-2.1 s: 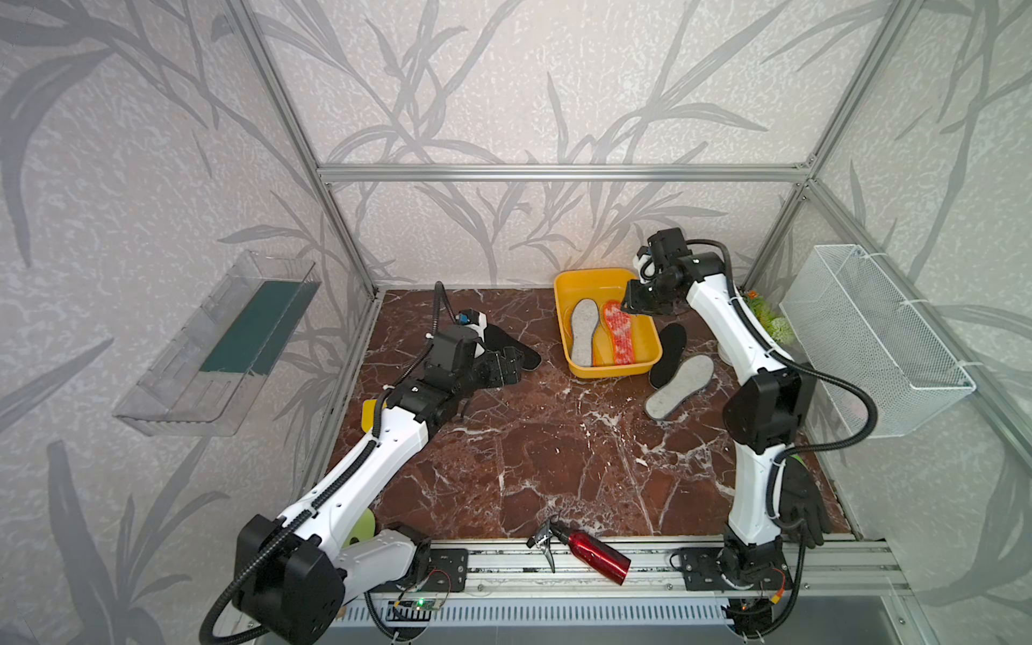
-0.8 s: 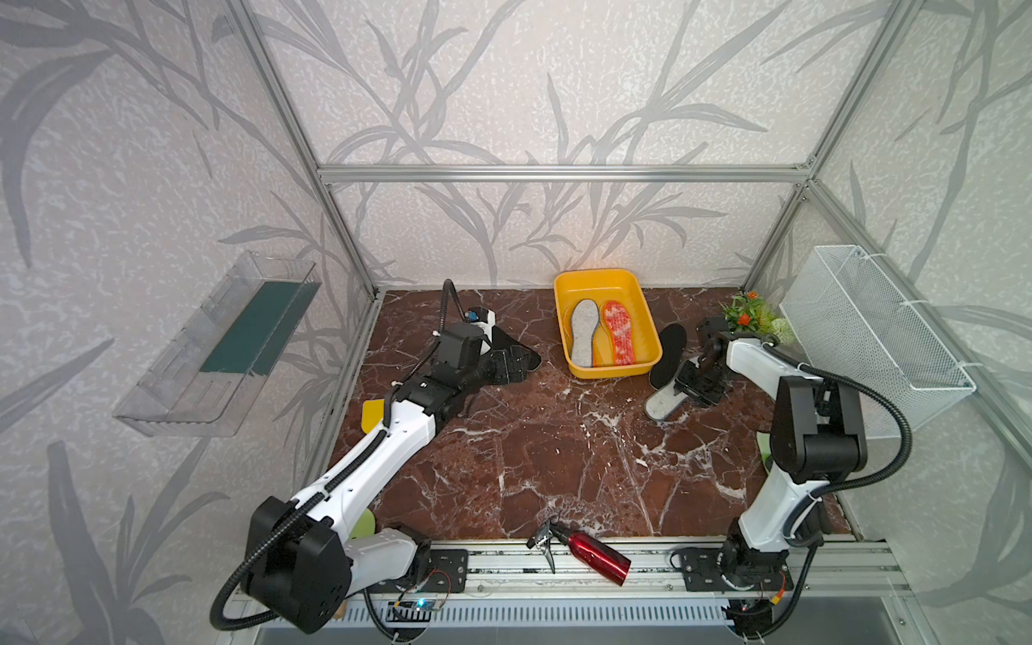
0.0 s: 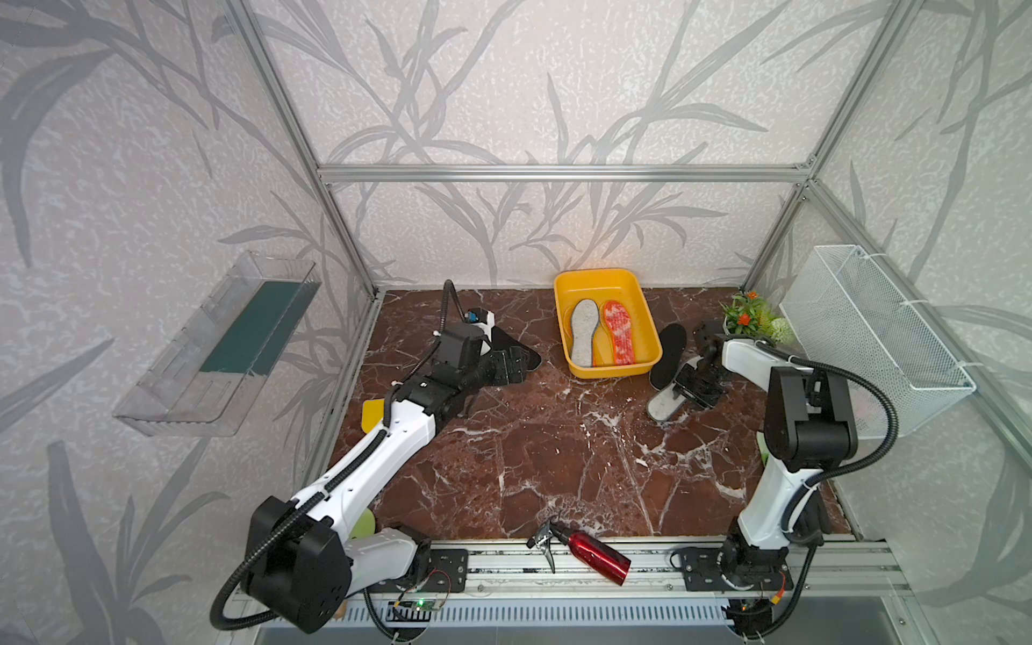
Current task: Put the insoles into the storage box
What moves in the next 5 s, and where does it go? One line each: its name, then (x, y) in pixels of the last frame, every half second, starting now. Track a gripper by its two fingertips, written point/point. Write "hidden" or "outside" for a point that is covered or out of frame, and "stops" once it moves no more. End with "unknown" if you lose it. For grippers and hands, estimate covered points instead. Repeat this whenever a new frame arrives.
grey insole: (679, 389) (680, 389) (680, 391) (678, 397) (678, 398) (681, 389) (667, 336) (636, 303) (625, 307) (621, 317) (621, 324)
robot's right gripper: (677, 399)/(689, 408) (683, 402)/(687, 405) (684, 402)/(686, 403) (684, 410)/(685, 411) (685, 417)/(686, 418) (688, 403)/(689, 404) (675, 354)/(676, 354) (642, 312)/(643, 312) (633, 324)/(634, 324) (627, 329)/(628, 329) (628, 332)/(630, 332)

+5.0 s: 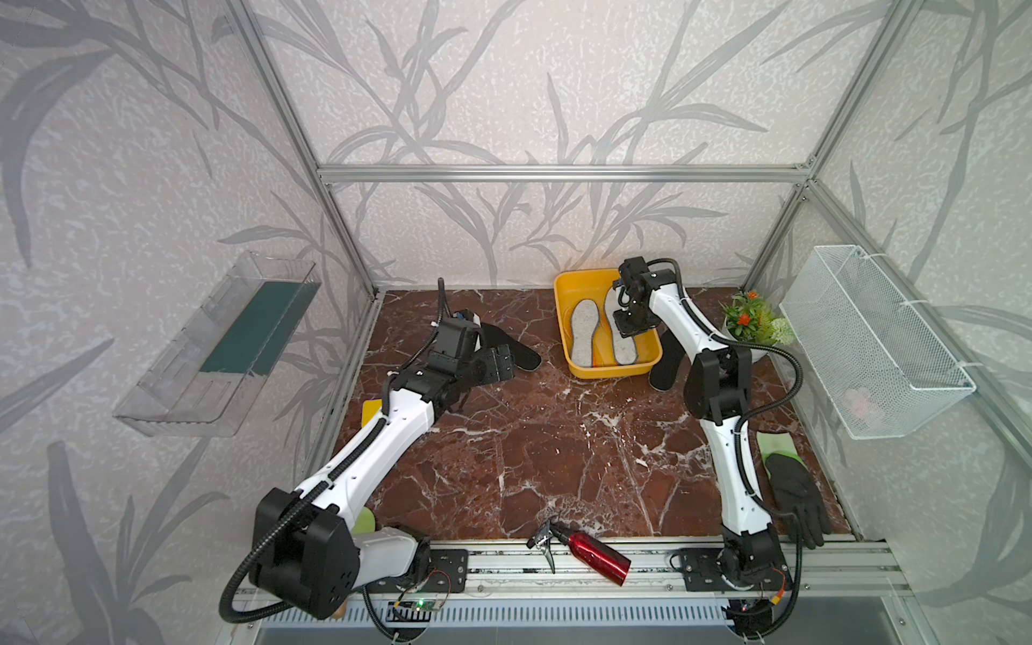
robot's left gripper: (475, 365)/(513, 357) (475, 366)/(513, 358) (467, 369)/(504, 358) (469, 370)/(503, 353) (483, 369)/(513, 351) (485, 367)/(513, 349) (486, 361)/(508, 343) (487, 357)/(502, 343) stops
robot's right gripper: (628, 332)/(630, 332) (627, 339)/(632, 338) (626, 337)/(635, 334) (628, 318)/(639, 316) (615, 358)/(625, 356) (619, 383)/(628, 383) (620, 382)/(629, 381) (616, 384)/(624, 383) stops

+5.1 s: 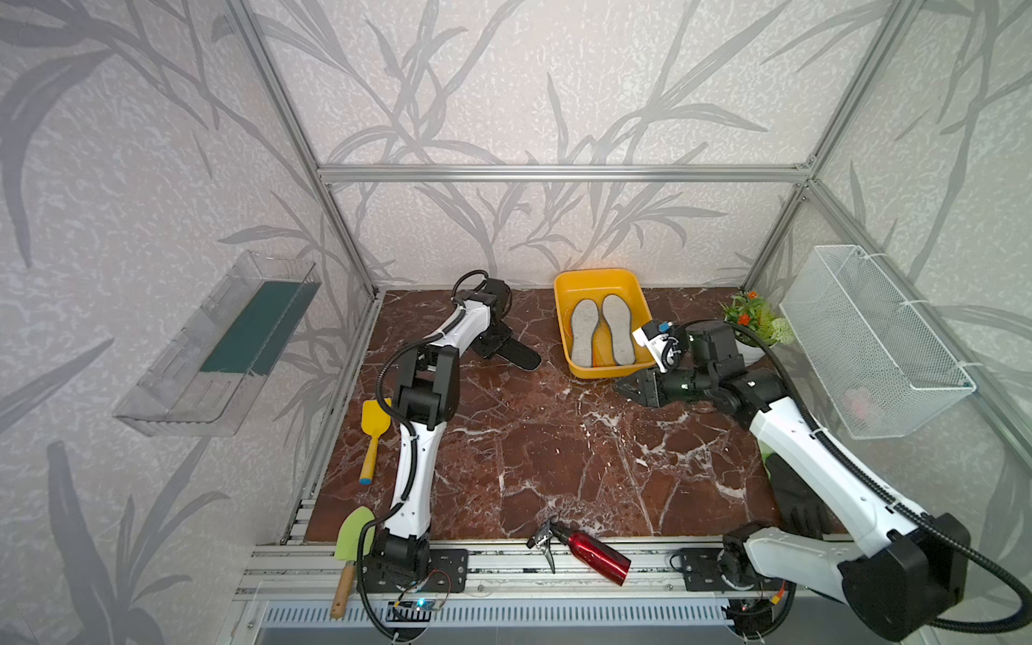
black insole: (510, 345) (510, 345) (510, 346) (508, 348) (508, 348) (502, 354) (496, 358) (484, 350) stops
robot's left gripper: (490, 355)/(500, 346) (491, 354)/(498, 348) (491, 354)/(495, 350) (492, 352)/(492, 351) (491, 352)/(491, 351) (484, 352)/(484, 352) (483, 352)/(483, 351) (484, 335)/(485, 335) (461, 351)/(477, 344) (462, 359)/(481, 351) (465, 366)/(486, 358)
robot's right gripper: (614, 387)/(621, 384) (614, 387)/(621, 385) (619, 392)/(627, 390) (622, 394)/(630, 392) (624, 394)/(633, 392) (616, 390)/(625, 389) (611, 390)/(619, 390) (599, 379)/(607, 379) (590, 379)/(599, 379) stops

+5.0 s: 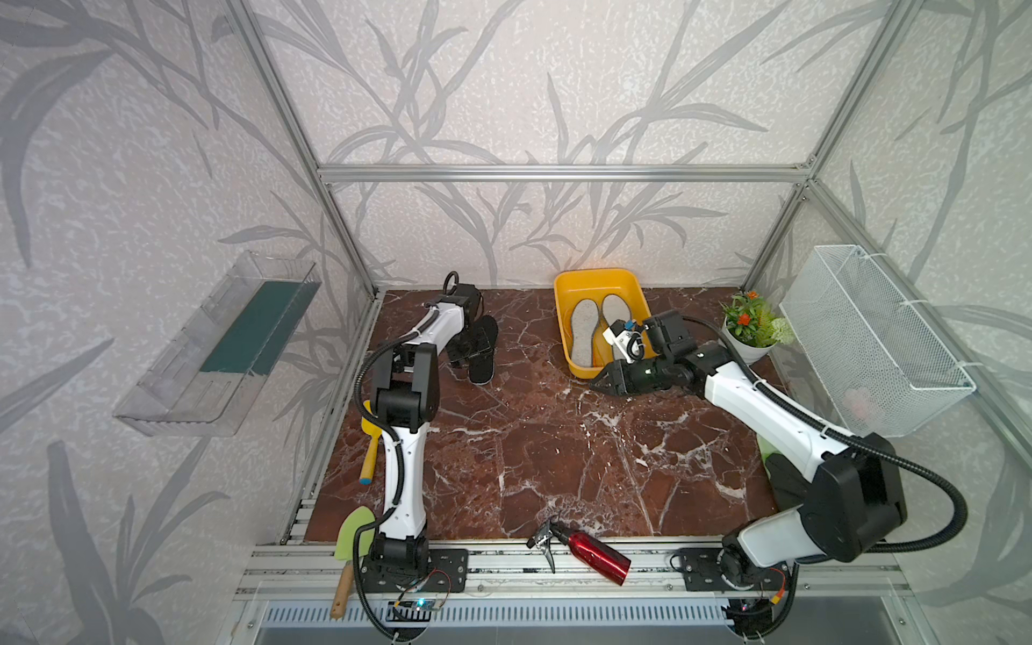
black insole: (482, 350) (482, 350) (482, 350) (484, 345) (489, 324) (506, 310) (564, 314) (579, 308) (586, 311) stops
robot's left gripper: (465, 366)/(486, 358) (471, 366)/(477, 364) (472, 366)/(472, 366) (474, 361)/(474, 361) (483, 337)/(483, 337) (502, 326)/(502, 326) (553, 334)/(553, 334) (566, 332)/(567, 332) (578, 335)/(578, 335) (579, 337)/(580, 337) (565, 338)/(582, 339)
robot's right gripper: (589, 386)/(598, 386) (590, 385)/(599, 385) (591, 384)/(600, 384) (592, 384)/(601, 384) (585, 371)/(595, 371) (581, 360)/(591, 360) (600, 333)/(610, 337) (599, 332)/(608, 336) (597, 319)/(606, 324) (593, 320)/(596, 321) (594, 320)/(595, 320)

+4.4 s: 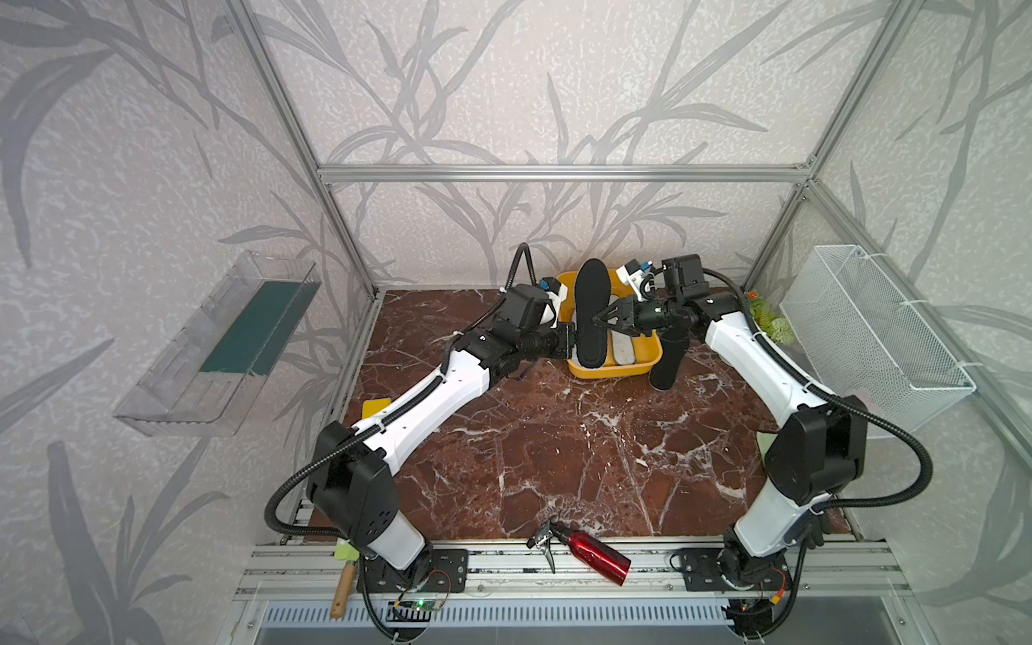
robot's left gripper: (579, 337)/(580, 337) (570, 338)/(582, 339) (524, 327)/(563, 326) (499, 339)/(539, 336) (501, 340)/(540, 338) (503, 343)/(542, 341) stops
robot's right gripper: (592, 320)/(598, 323) (593, 321)/(594, 321) (604, 317)/(606, 317) (593, 327)/(595, 328) (588, 322)/(589, 322) (586, 330)/(587, 330) (585, 334)/(586, 334) (586, 334)/(592, 336) (588, 334)/(598, 337) (597, 331)/(610, 334) (649, 330)/(667, 335)

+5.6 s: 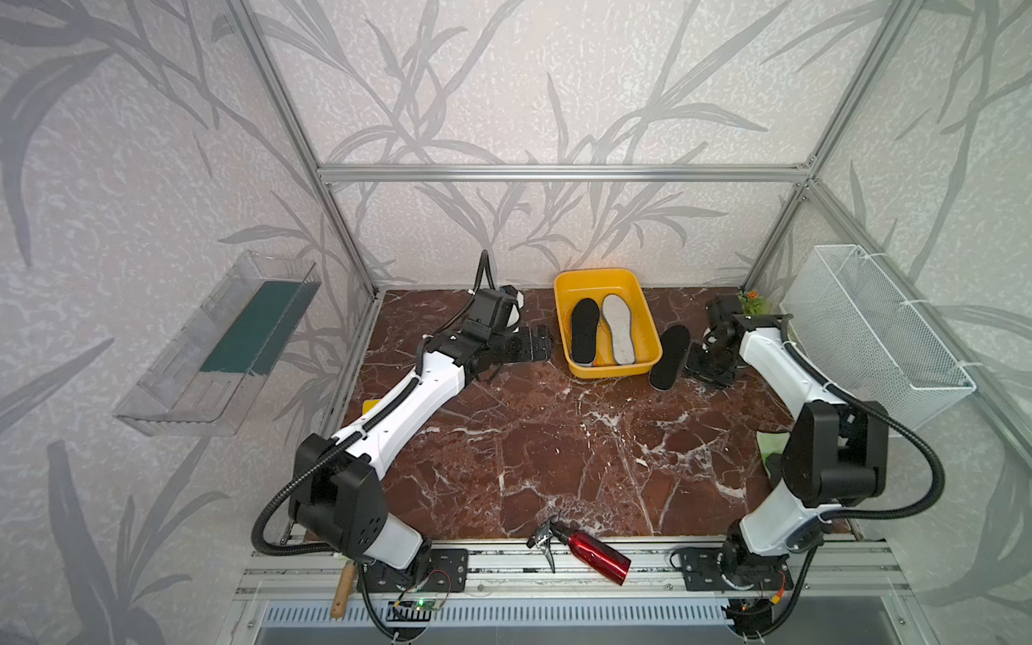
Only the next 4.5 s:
black insole: (669, 356) (669, 356) (669, 356) (669, 356) (670, 357) (676, 361) (689, 352) (663, 289) (629, 308) (619, 318)
robot's right gripper: (682, 376)/(702, 384) (671, 369)/(687, 376) (668, 368)/(682, 373) (671, 370)/(677, 372) (676, 371)/(677, 372) (684, 377)/(685, 378) (698, 366)/(699, 366) (677, 309)/(678, 309) (641, 320)/(642, 320) (630, 331)/(631, 331)

